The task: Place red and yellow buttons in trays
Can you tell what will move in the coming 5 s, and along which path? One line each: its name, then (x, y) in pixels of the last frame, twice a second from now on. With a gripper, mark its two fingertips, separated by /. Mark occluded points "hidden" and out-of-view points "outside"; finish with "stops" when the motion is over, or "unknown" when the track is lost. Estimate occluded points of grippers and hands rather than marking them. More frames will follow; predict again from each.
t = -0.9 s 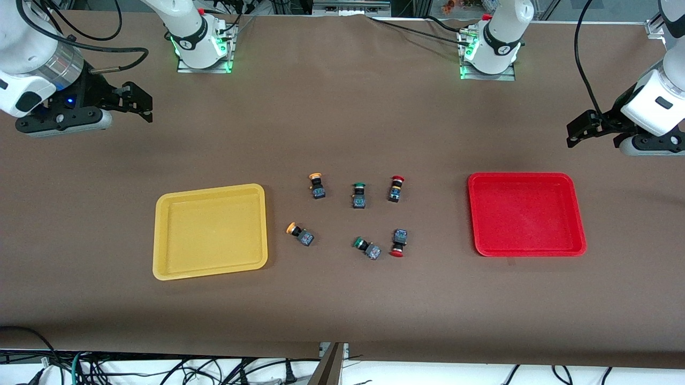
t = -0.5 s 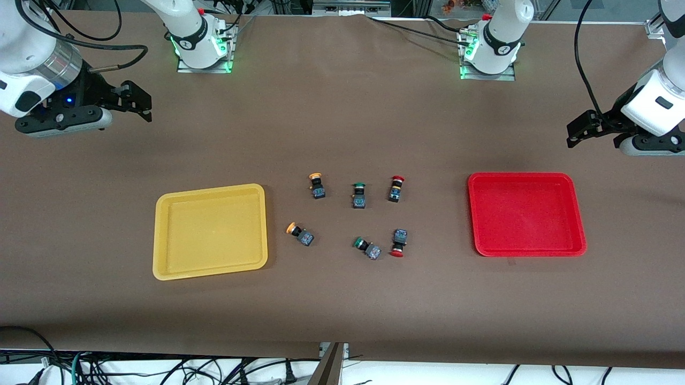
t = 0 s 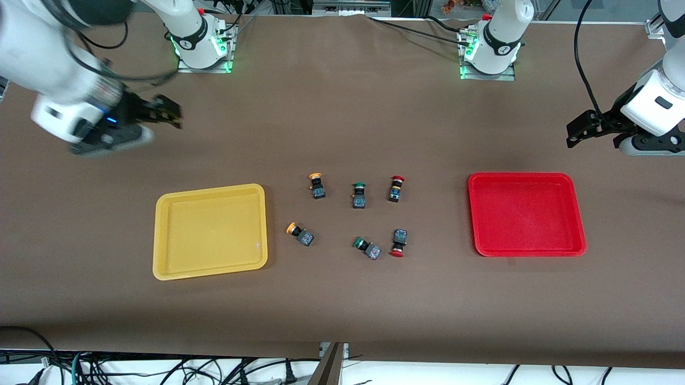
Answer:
yellow-capped button: (317, 186) hidden hidden hidden hidden hidden hidden hidden (204, 219) hidden hidden
robot's left gripper: (569, 144)/(612, 143) (568, 144)/(611, 143) (528, 145)/(568, 149) (463, 190)/(496, 196) (403, 196)/(434, 198) (394, 194)/(422, 197) (387, 194)/(415, 198) (384, 192)/(407, 196) (405, 198)/(415, 200) (481, 209)/(492, 214) (498, 212)/(509, 220)
robot's right gripper: (137, 136)/(176, 126) (272, 184)/(302, 177) (306, 181)/(332, 176) (308, 184)/(320, 182) (234, 202)/(245, 198) (188, 219)/(208, 210) (246, 225)/(271, 210) (281, 242)/(304, 226) (291, 244)/(309, 232) (273, 234)/(284, 227) (233, 231)/(245, 223)

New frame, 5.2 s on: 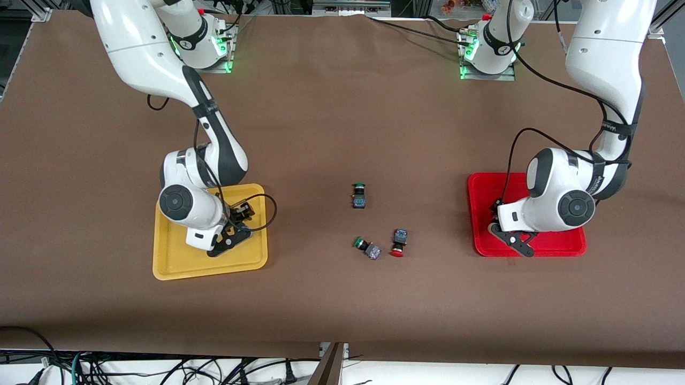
red-capped button: (398, 243) (398, 243) (398, 243) (398, 243) (398, 243) hidden hidden hidden (554, 230) stops
robot's left gripper: (494, 213)/(511, 225) (441, 218)/(468, 235) (393, 235)/(420, 246) (391, 235)/(416, 245) (399, 238)/(410, 243) (488, 220)/(501, 227) (551, 222)/(563, 231) (558, 203)/(586, 224) (586, 158)/(629, 173) (566, 166)/(610, 174) (578, 157)/(622, 157)
robot's right gripper: (229, 228)/(248, 217) (191, 181)/(227, 174) (137, 119)/(178, 114) (133, 123)/(173, 118) (138, 134)/(178, 129) stops

